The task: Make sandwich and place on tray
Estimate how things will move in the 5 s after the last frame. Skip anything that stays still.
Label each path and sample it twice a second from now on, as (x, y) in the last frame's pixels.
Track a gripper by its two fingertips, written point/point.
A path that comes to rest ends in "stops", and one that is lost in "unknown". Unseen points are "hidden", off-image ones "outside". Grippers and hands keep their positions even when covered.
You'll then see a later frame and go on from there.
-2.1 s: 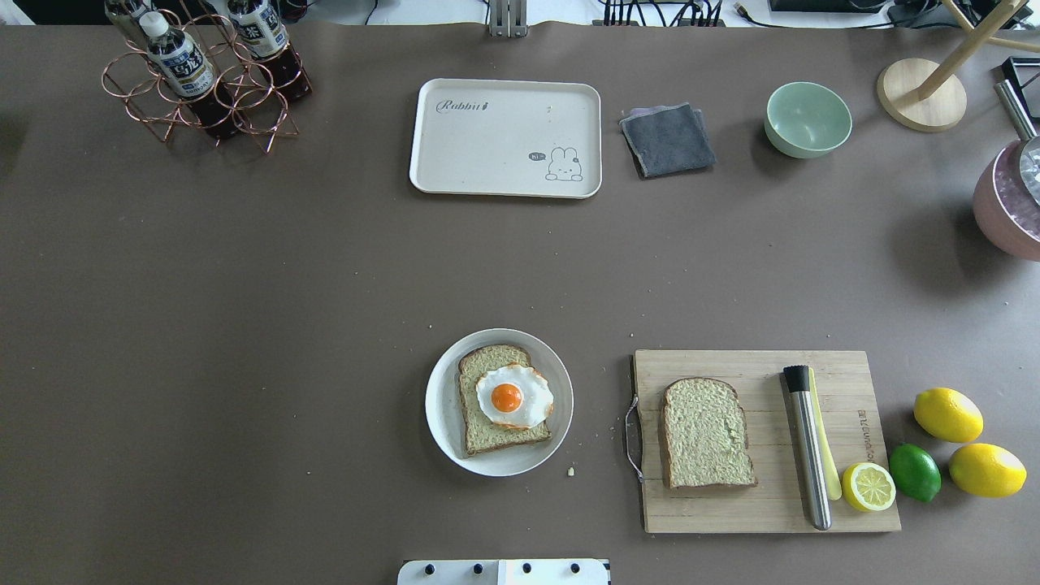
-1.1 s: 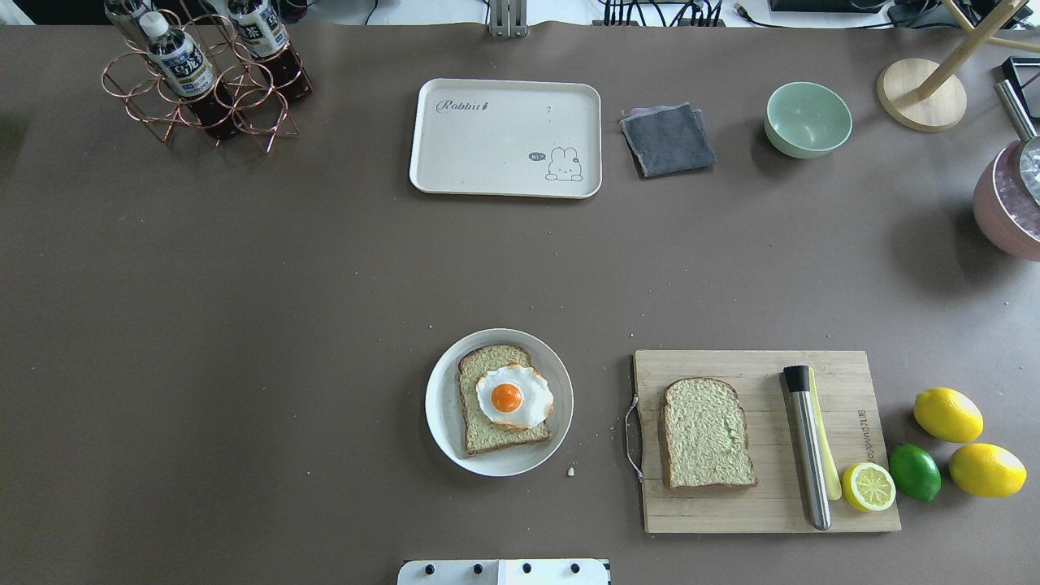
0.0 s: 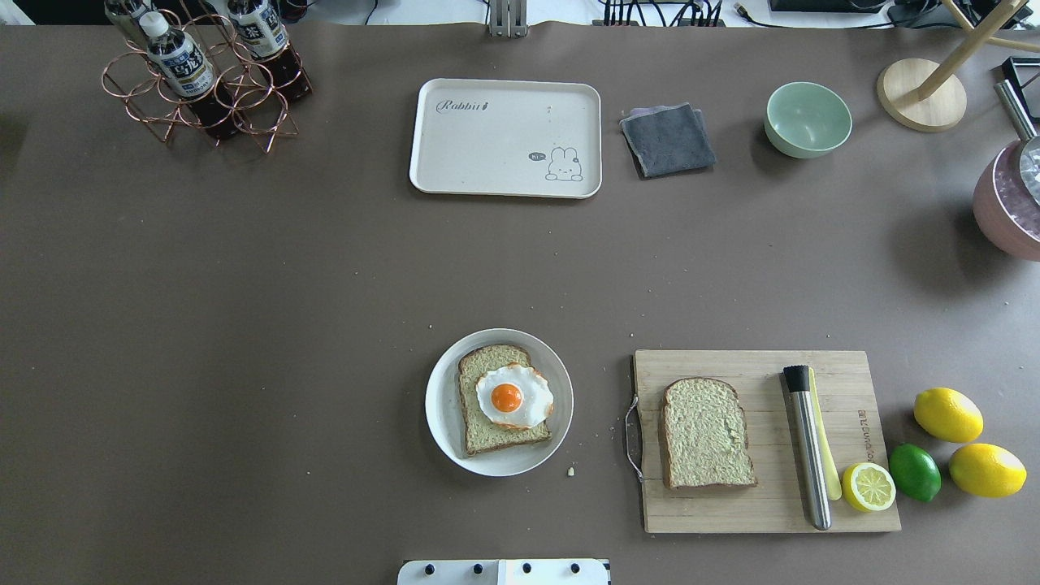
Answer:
robot's right gripper: outside outside outside outside (976, 286)/(1033, 295) (839, 343)/(895, 353) (735, 387)/(788, 394) (726, 404)/(777, 410) (718, 406)/(765, 412) (717, 410)/(754, 415) (730, 413)/(745, 415)

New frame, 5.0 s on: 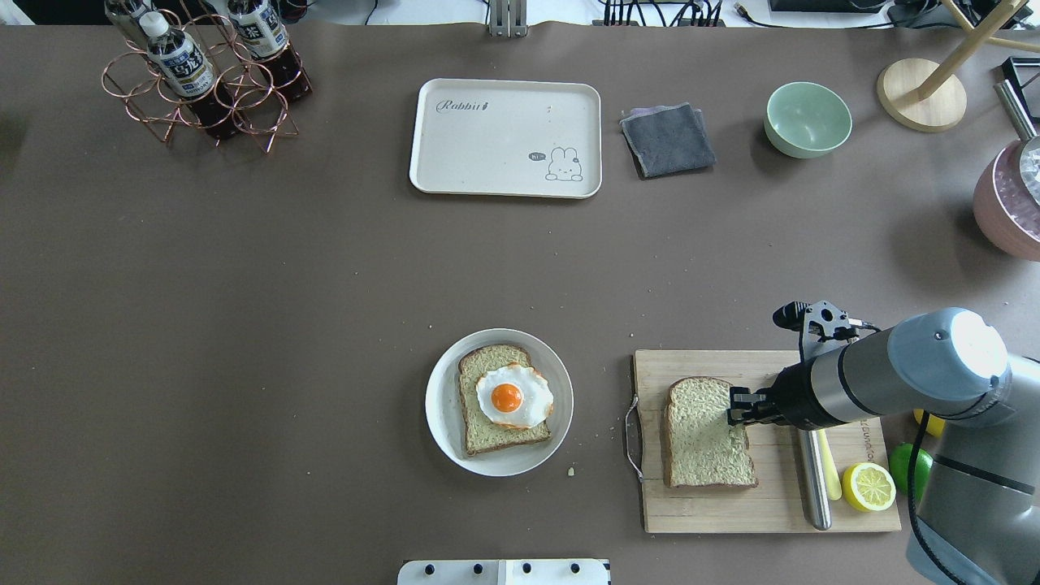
plain bread slice: (709, 432) (704, 419) (676, 390) (572, 387) (524, 404) (509, 411) (502, 408) (497, 396) stops
robot's right gripper: (729, 413)/(746, 415) (733, 403)/(737, 404) (713, 374)/(717, 375) (608, 369)/(611, 370) (549, 387)/(552, 387) (543, 387)/(545, 387) (534, 383)/(537, 383) (532, 373)/(535, 373) (524, 368)/(547, 368) (519, 357)/(573, 360) (591, 313)/(647, 323)

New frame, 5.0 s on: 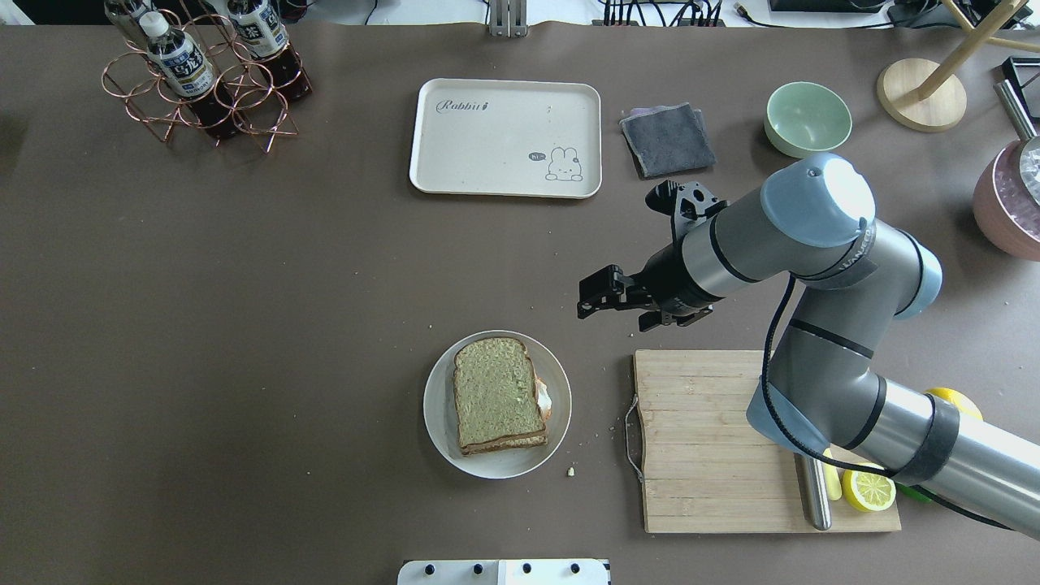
plain bread slice: (497, 393) (497, 393) (497, 393) (497, 393) (497, 393) (497, 393) (497, 393) (498, 391) (500, 371) (504, 318) (512, 238)
round white plate: (497, 405) (497, 405) (497, 405) (497, 405) (497, 405) (497, 405) (497, 405) (498, 402) (499, 383) (501, 329) (508, 251)
egg-topped bread slice: (499, 401) (499, 401) (499, 401) (499, 401) (499, 401) (499, 401) (499, 401) (500, 399) (501, 381) (505, 328) (513, 251)
fried egg: (514, 398) (514, 398) (514, 398) (514, 398) (514, 398) (514, 398) (514, 398) (514, 396) (514, 376) (517, 323) (524, 246)
robot's left gripper: outside (99, 357)/(156, 348) (273, 411)/(332, 400) (365, 430)/(422, 420) (390, 432)/(441, 422) (398, 425)/(443, 417) (414, 417)/(449, 410) (426, 410)/(440, 407) (433, 399)/(434, 398) (427, 351)/(429, 350) (442, 255)/(444, 254)
robot's right gripper: (586, 315)/(642, 325) (695, 295)/(751, 302) (818, 292)/(872, 293) (920, 305)/(975, 301) (972, 325)/(1029, 320) (974, 327)/(1030, 322) (973, 327)/(1029, 322) (973, 327)/(1029, 321) (972, 327)/(1029, 322) (973, 327)/(1030, 322) (978, 321)/(1034, 316)

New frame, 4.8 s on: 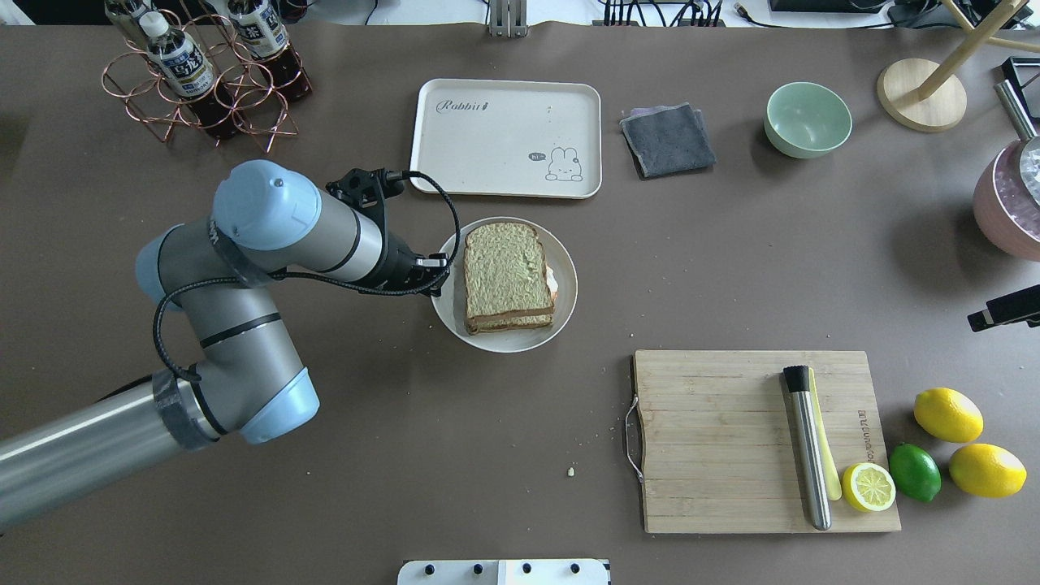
plain bread slice: (507, 273) (520, 183) (520, 146) (517, 117) (511, 110) (506, 113) stops
round white plate: (504, 284) (515, 199) (514, 162) (511, 131) (506, 122) stops
egg-topped bread slice: (509, 284) (520, 198) (520, 161) (517, 132) (511, 125) stops
fried egg: (520, 280) (530, 193) (529, 156) (525, 126) (519, 117) stops
robot's left gripper: (436, 292)/(437, 292) (452, 195)/(454, 195) (454, 148)/(455, 148) (453, 140)/(455, 140) (449, 134)/(451, 134) (446, 142)/(449, 141) (431, 144)/(446, 137) (393, 135)/(409, 128) (308, 165)/(330, 157) (138, 203)/(200, 203) outside/(8, 240)
robot's right gripper: (976, 323)/(1032, 318) (978, 318)/(1034, 313) (978, 318)/(1034, 313) (976, 317)/(1033, 312) (969, 319)/(1025, 313) (966, 317)/(1022, 310) (963, 317)/(1019, 310) (958, 313)/(1014, 306) (974, 296)/(1034, 291) outside outside

